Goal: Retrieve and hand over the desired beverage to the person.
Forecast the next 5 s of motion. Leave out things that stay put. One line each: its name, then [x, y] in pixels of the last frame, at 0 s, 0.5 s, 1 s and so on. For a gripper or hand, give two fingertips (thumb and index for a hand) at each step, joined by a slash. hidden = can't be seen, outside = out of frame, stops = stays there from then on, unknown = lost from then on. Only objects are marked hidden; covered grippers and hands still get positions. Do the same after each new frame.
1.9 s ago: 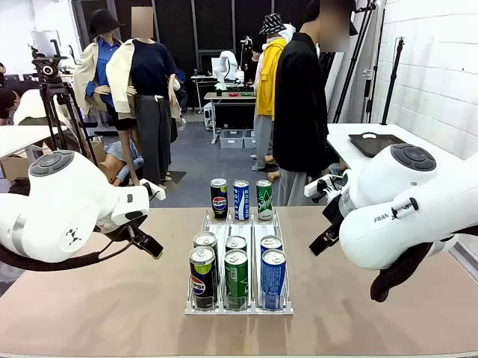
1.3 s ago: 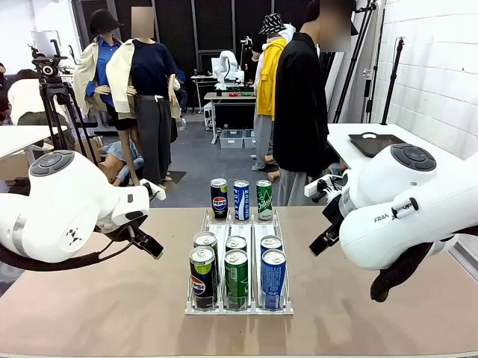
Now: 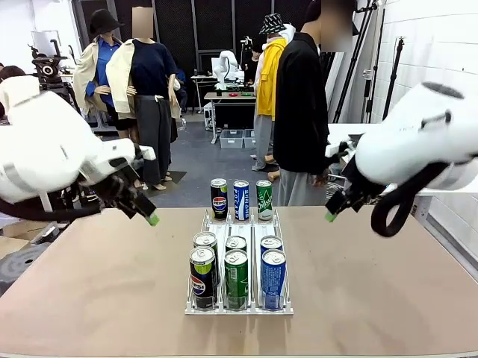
black serving tray: [381, 146] [381, 146] [384, 141] [368, 134] [341, 125] [287, 132] [252, 145] [246, 158] [240, 169] stops
hand on the left: [328, 177]/[323, 186] outside [394, 136]/[391, 149] [363, 130]/[360, 143] [312, 119]/[308, 133] [253, 122]/[246, 138] [217, 135]/[205, 148] [211, 148]/[198, 161] [205, 158]/[192, 171] [205, 157]/[191, 171] [204, 161]/[187, 175]
hand on the right: outside [353, 119]/[359, 123] [363, 118]/[370, 119] [363, 115]/[372, 117] [357, 111]/[366, 115] [320, 117]/[329, 128] [294, 134]/[302, 145] [288, 147]/[296, 159] [284, 157]/[291, 170] [284, 158]/[291, 172] [284, 166]/[291, 176]
robot's left gripper: [154, 223]/[133, 215] [127, 188]/[113, 197] [81, 161]/[69, 177] [69, 171]/[61, 185] [68, 175]/[61, 187] [69, 175]/[62, 188] [70, 177]/[66, 191] [57, 171]/[60, 194] stops
robot's right gripper: [354, 210]/[329, 218] [356, 197]/[336, 190] [384, 191]/[380, 172] [410, 191]/[412, 167] [412, 188]/[414, 164] stops

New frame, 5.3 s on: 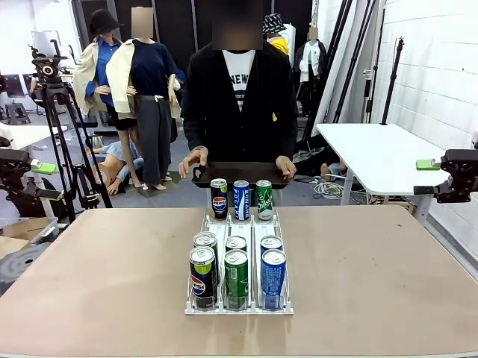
black Pepsi can: [219, 199] [219, 199] [218, 191] [215, 153] [213, 130] [212, 126] [211, 126] [211, 128] [212, 142] [215, 174] [219, 196]
hand on the left: [203, 164]/[184, 177] [223, 181]/[206, 203] [227, 183]/[208, 202] [226, 150]/[206, 164] [225, 127]/[205, 141] [224, 123]/[204, 137] [223, 123]/[203, 137] [223, 124]/[202, 138] [223, 138]/[203, 152] [226, 168]/[207, 182] [225, 184]/[208, 197]

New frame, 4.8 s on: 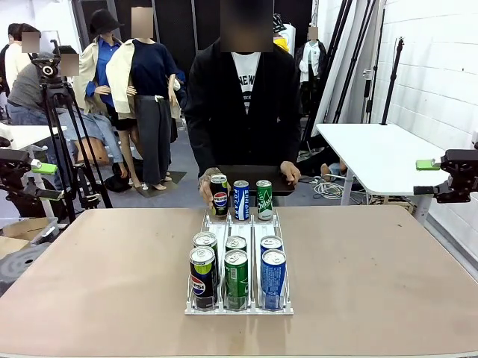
hand on the left: [229, 187]/[210, 200] [219, 180]/[204, 193] [210, 173]/[198, 186] [201, 166]/[193, 180] [200, 165]/[191, 179] [201, 165]/[193, 179] [202, 164]/[193, 177] [201, 164]/[193, 177] outside outside outside
robot's left gripper: [55, 172]/[59, 195] [55, 172]/[59, 195] [55, 172]/[60, 195] [71, 171]/[74, 196] [107, 177]/[104, 202] [139, 190]/[128, 213] [171, 205]/[151, 221] [196, 230]/[171, 237] [209, 248]/[182, 246] [213, 256]/[186, 247] [213, 265]/[188, 253]

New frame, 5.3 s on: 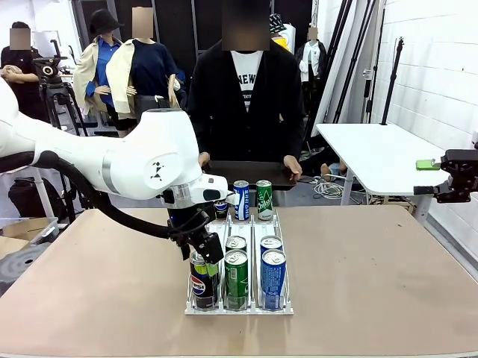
black Pepsi can: [203, 278] [203, 278] [202, 278] [202, 275] [203, 271] [203, 266] [172, 231] [133, 188] [95, 154] [62, 152] [50, 151]
black Pepsi can: [206, 261] [206, 261] [206, 261] [206, 261] [206, 262] [206, 262] [205, 267] [204, 273] [203, 278] stops
robot's left gripper: [213, 273]/[189, 257] [213, 271]/[189, 254] [212, 274]/[192, 261] [212, 274]/[194, 263] [212, 274]/[195, 263] [214, 268]/[196, 257] [209, 230]/[188, 219] [177, 185]/[155, 177] [104, 145]/[78, 138] [63, 147]/[34, 141] [66, 143]/[36, 137]

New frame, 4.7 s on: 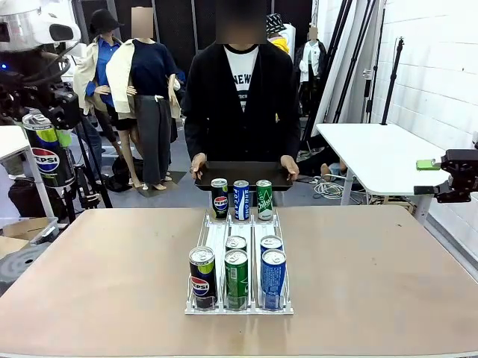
black serving tray: [243, 175] [243, 175] [243, 175] [243, 175] [243, 158] [244, 164] [245, 181] [245, 193] [239, 196] stops
black Pepsi can: [49, 151] [50, 151] [52, 152] [52, 152] [52, 152] [52, 152] [52, 152] [52, 152] [72, 153] [117, 145] [158, 145]
hand on the left: [199, 166]/[194, 178] [199, 166]/[194, 178] [199, 166]/[194, 178] [199, 166]/[193, 178] [195, 150]/[190, 161] [190, 151]/[181, 163] [181, 165]/[168, 180] [176, 177]/[161, 191] [168, 180]/[155, 194] [166, 181]/[154, 195] [164, 182]/[154, 196]
hand on the right: [291, 172]/[295, 179] [291, 172]/[295, 179] [291, 172]/[294, 179] [291, 172]/[294, 179] [291, 153]/[297, 163] [304, 154]/[311, 168] [314, 169]/[322, 182] [320, 178]/[328, 191] [316, 182]/[324, 195] [315, 184]/[323, 197] [315, 186]/[323, 198]
robot's left gripper: [64, 144]/[35, 138] [67, 144]/[37, 139] [68, 145]/[38, 140] [68, 145]/[38, 140] [68, 145]/[38, 140] [68, 145]/[38, 140] [68, 145]/[38, 140] [68, 145]/[38, 140] [84, 146]/[56, 141] [129, 131]/[103, 127] [179, 134]/[157, 132]

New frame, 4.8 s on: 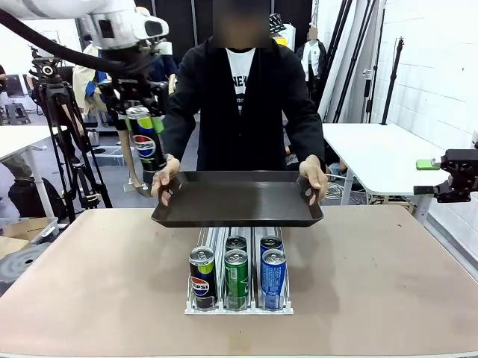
black Pepsi can: [146, 139] [174, 153] [197, 166] [199, 174] [199, 177] [199, 175] [201, 177] [202, 174] stops
robot's left gripper: [160, 130]/[136, 128] [199, 144]/[178, 142] [207, 158]/[187, 155] [209, 165]/[190, 162] [208, 169]/[189, 166] [208, 166]/[189, 164] [214, 148]/[185, 144] [215, 136]/[185, 130] stops

